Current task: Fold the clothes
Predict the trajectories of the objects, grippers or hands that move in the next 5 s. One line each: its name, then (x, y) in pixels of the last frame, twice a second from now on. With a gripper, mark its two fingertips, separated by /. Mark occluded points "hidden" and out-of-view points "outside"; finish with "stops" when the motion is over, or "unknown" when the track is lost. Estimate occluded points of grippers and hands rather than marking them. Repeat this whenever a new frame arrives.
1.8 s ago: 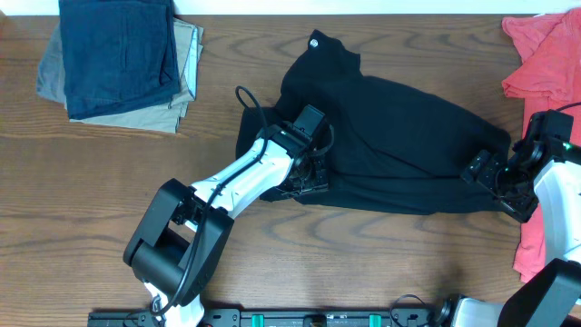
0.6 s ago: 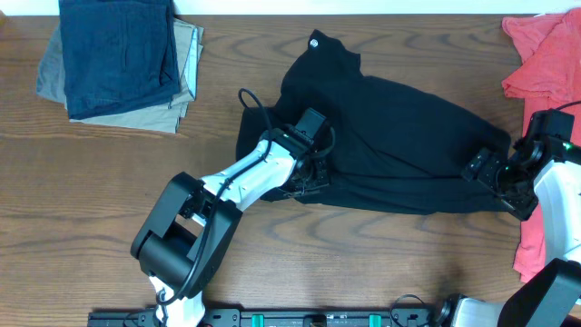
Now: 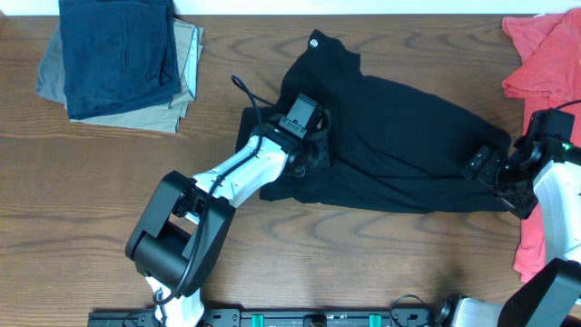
robot's left gripper: (324, 159)/(325, 159) (314, 138)/(332, 137) (283, 156)/(325, 158) (272, 179)/(313, 181) (272, 179)/(313, 181) (272, 179)/(313, 181) (274, 177)/(315, 179) (278, 166)/(316, 171) (308, 178)/(311, 179) (299, 188)/(301, 188) (274, 183)/(275, 182)
robot's right gripper: (468, 173)/(504, 202) (468, 172)/(504, 201) (463, 181)/(499, 210) (469, 191)/(493, 212) (481, 194)/(485, 198) (490, 178)/(490, 178) (487, 152)/(487, 152) (476, 137)/(503, 166) (482, 169)/(482, 169) (478, 193)/(479, 194) (482, 196)/(482, 196)

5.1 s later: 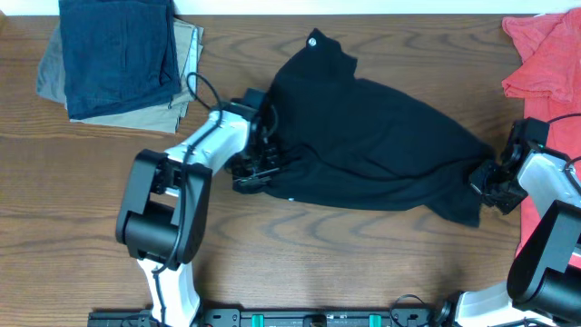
black t-shirt: (357, 144) (343, 147) (340, 148) (340, 148) (346, 152) (353, 157) (358, 160) stops
robot's left gripper: (267, 183)/(267, 183) (242, 179)/(243, 178) (240, 176)/(241, 175) (240, 176)/(241, 176) (239, 179)/(240, 179) (238, 185)/(239, 185) (253, 172)/(295, 166) (268, 175)/(306, 161) (272, 175)/(309, 158) (281, 171)/(302, 161) (289, 165)/(292, 164)
robot's right gripper: (482, 197)/(482, 197) (471, 214)/(471, 214) (463, 199)/(463, 199) (446, 219)/(446, 219) (455, 230)/(455, 230) (488, 243)/(488, 243) (491, 215)/(494, 220) (464, 198)/(483, 216) (457, 191)/(489, 222) stops

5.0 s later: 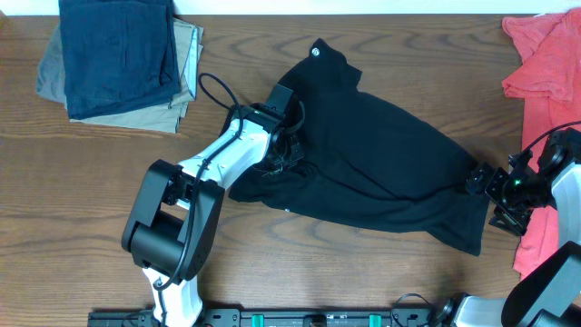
black t-shirt: (358, 160) (358, 159) (358, 158) (358, 158) (358, 158) (358, 158) (346, 160) (330, 163) (332, 162) (337, 161) (342, 160)
robot's left gripper: (289, 165)/(292, 164) (287, 160)/(289, 159) (292, 144)/(294, 143) (283, 138)/(307, 132) (265, 147)/(277, 145) (264, 168)/(265, 168) (255, 177)/(256, 177) (230, 187)/(231, 187) (235, 186)/(235, 185) stops
robot's right gripper: (458, 190)/(490, 220) (458, 189)/(490, 219) (459, 190)/(491, 220) (459, 190)/(491, 220) (461, 190)/(493, 221) (446, 193)/(448, 195) (431, 210)/(431, 210) (426, 225)/(426, 225) (433, 227)/(433, 227) (435, 210)/(435, 210) (466, 212)/(466, 212)

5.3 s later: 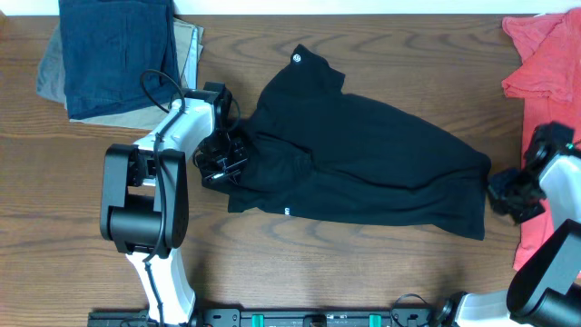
black t-shirt: (345, 159) (345, 159) (345, 159) (352, 163) (363, 168) (363, 168) (363, 168) (350, 170) (337, 173) (330, 174) (330, 174)
robot's left gripper: (236, 183)/(236, 182) (253, 175)/(254, 175) (230, 177)/(231, 177) (222, 188)/(223, 188) (218, 182)/(219, 181) (254, 161)/(255, 161) (264, 164)/(265, 164) (245, 171)/(246, 171) (223, 192)/(224, 192) (213, 158)/(220, 155) (210, 96)/(253, 94)
robot's right gripper: (496, 209)/(496, 209) (459, 210)/(459, 210) (453, 213)/(453, 213) (456, 213)/(457, 214) (486, 221)/(486, 221) (482, 218)/(482, 218) (481, 218)/(481, 218) (479, 219)/(479, 219) (473, 208)/(473, 208) (491, 183)/(495, 186) (469, 137)/(506, 163)

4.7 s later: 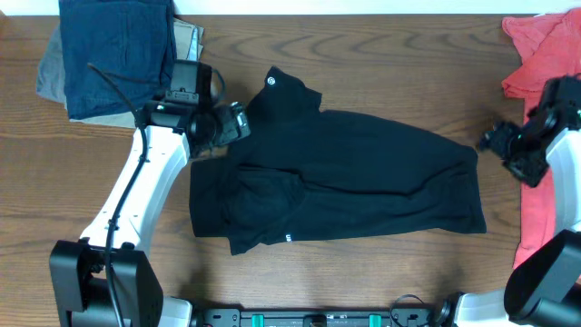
robot's left gripper: (206, 136)/(246, 124) (216, 71)/(258, 73) (228, 67)/(265, 73) (249, 86)/(278, 95) (250, 88)/(273, 96) (260, 95)/(261, 95) (257, 101)/(258, 101) stops
robot's right gripper: (480, 145)/(514, 171) (457, 137)/(495, 161) (443, 140)/(483, 160) (444, 140)/(485, 160) (444, 140)/(485, 160) (444, 140)/(485, 160) (456, 109)/(497, 128) (451, 114)/(487, 129) (445, 136)/(464, 143) (454, 145)/(454, 145) (438, 145)/(472, 160)

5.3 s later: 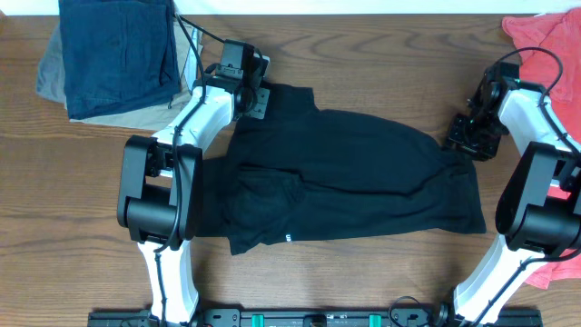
black t-shirt: (330, 175) (330, 175) (330, 181) (331, 189) (333, 196) (334, 203) stops
robot's left gripper: (256, 100)/(257, 101) (255, 102)/(256, 102) (243, 87)/(244, 87) (233, 140)/(235, 141) (229, 180)/(230, 181) (231, 221)/(232, 221) (219, 229)/(240, 230) (242, 201)/(243, 201) (253, 208)/(254, 209) stops
robot's right gripper: (445, 148)/(464, 156) (454, 156)/(454, 156) (467, 151)/(467, 151) (470, 163)/(470, 163) (469, 181)/(469, 181) (471, 180)/(471, 180) (450, 172)/(492, 191) (460, 175)/(476, 183) (445, 168)/(476, 182) (448, 162)/(471, 173) (449, 172)/(450, 173)

